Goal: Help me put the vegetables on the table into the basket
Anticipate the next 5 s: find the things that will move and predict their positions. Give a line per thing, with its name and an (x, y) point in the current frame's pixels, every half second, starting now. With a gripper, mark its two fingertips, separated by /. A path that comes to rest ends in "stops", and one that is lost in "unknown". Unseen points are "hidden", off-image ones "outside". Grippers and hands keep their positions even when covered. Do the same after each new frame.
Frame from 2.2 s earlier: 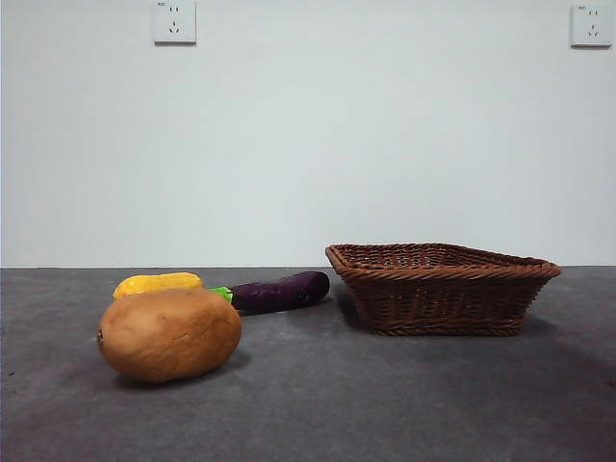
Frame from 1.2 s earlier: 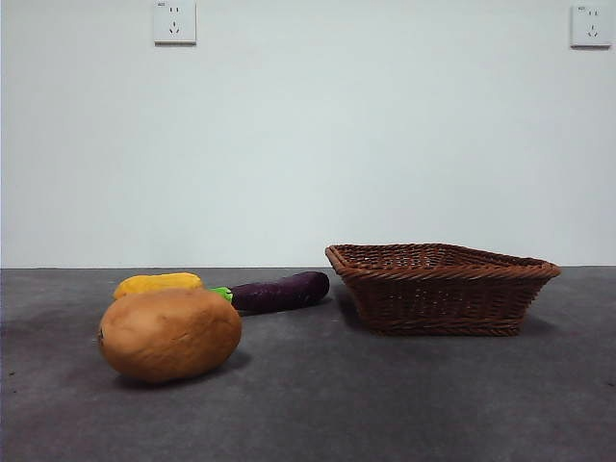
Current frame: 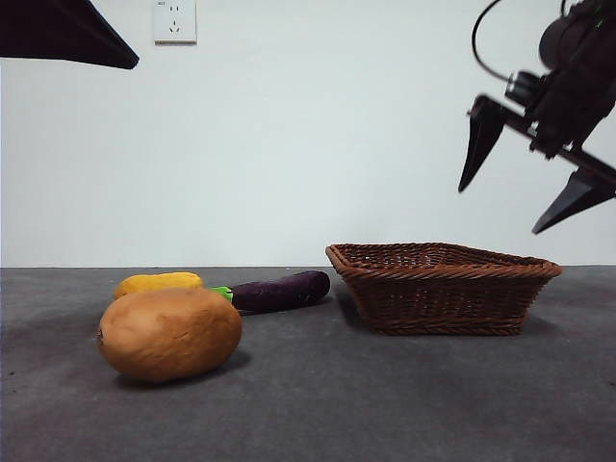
brown wicker basket: (443, 289) (445, 287) (469, 239) (504, 162) (504, 163) (501, 163) (438, 159) (408, 167) (415, 175) (457, 179) (512, 184)
yellow corn cob: (158, 288) (158, 288) (158, 288) (158, 288) (158, 288) (190, 181) (273, 133) hidden hidden hidden (435, 190)
left gripper: (131, 64)/(137, 62) (129, 86)/(134, 84) (120, 146)/(145, 141) (112, 245)/(171, 238) (126, 295)/(190, 295) (167, 179)/(212, 180) (253, 136)/(299, 129) (285, 145)/(344, 111) (243, 78)/(309, 44) (184, 133)/(248, 124) (140, 291)/(205, 304)
right gripper: (460, 191)/(534, 232) (466, 260)/(514, 278) (518, 228)/(527, 230) (559, 144)/(568, 146) (559, 144)/(568, 146) (555, 144)/(563, 146) (488, 137)/(497, 139) (453, 141)/(462, 143) (457, 148)/(467, 150) (500, 154)/(510, 156) (556, 161)/(566, 163)

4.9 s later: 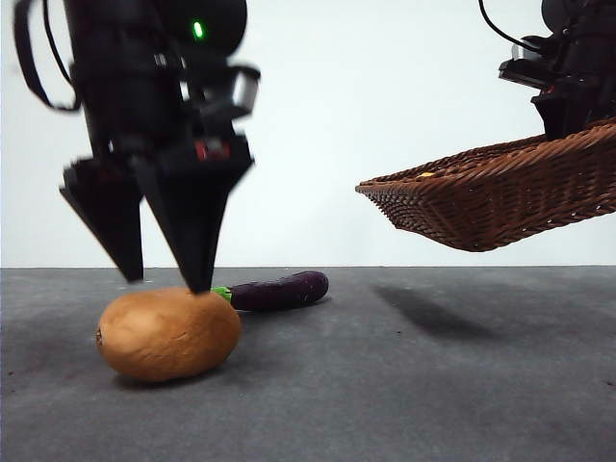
brown wicker basket: (512, 184) (511, 183) (466, 165) (381, 165) (429, 181) (496, 172) (501, 147) (508, 146) (475, 141) (393, 141) (384, 151)
brown potato: (169, 334) (178, 328) (355, 20) (343, 113) (395, 173) (467, 174) hidden hidden hidden hidden hidden
purple eggplant: (266, 293) (266, 293) (266, 293) (266, 293) (266, 293) (266, 293) (266, 293) (266, 256) (285, 124) (297, 68) hidden
left gripper: (136, 280)/(200, 292) (161, 324)/(226, 342) (327, 32)/(394, 19) (307, 118)/(397, 87) (281, 148)/(374, 90) (206, 172)/(271, 157) (236, 250)/(291, 244) (246, 260)/(286, 262) (268, 128)/(300, 126) (278, 70)/(323, 67) (240, 59)/(293, 56)
right gripper: (556, 161)/(566, 163) (556, 160)/(565, 162) (510, 144)/(520, 146) (425, 137)/(436, 139) (467, 155)/(477, 157) (539, 152)/(548, 154) (554, 129)/(564, 131) (563, 127)/(572, 129) (524, 121)/(533, 123) (437, 117)/(447, 118) (430, 126)/(441, 127)

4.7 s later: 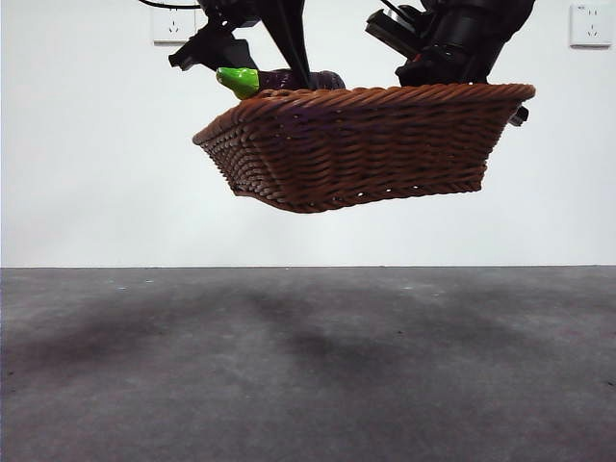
brown wicker basket: (364, 145) (401, 156) (454, 223) (476, 283) (475, 295) stops
yellow corn cob: hidden hidden (407, 248) (403, 265) (401, 274) stops
brown potato: hidden hidden (446, 249) (443, 271) (442, 283) stops
left gripper: (264, 88)/(310, 90) (219, 33)/(277, 25) outside outside outside outside outside outside outside outside outside
right gripper: (411, 117)/(422, 119) (448, 133)/(458, 135) (498, 205)/(507, 207) (509, 265)/(535, 270) (536, 149)/(614, 154) outside outside outside outside outside (575, 56)/(614, 67)

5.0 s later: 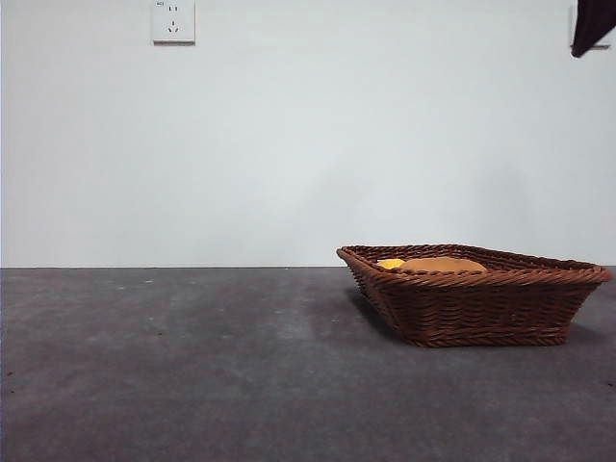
right gripper: (575, 56)/(614, 67) (557, 36)/(614, 53) (560, 37)/(614, 54) outside outside outside outside outside outside outside outside

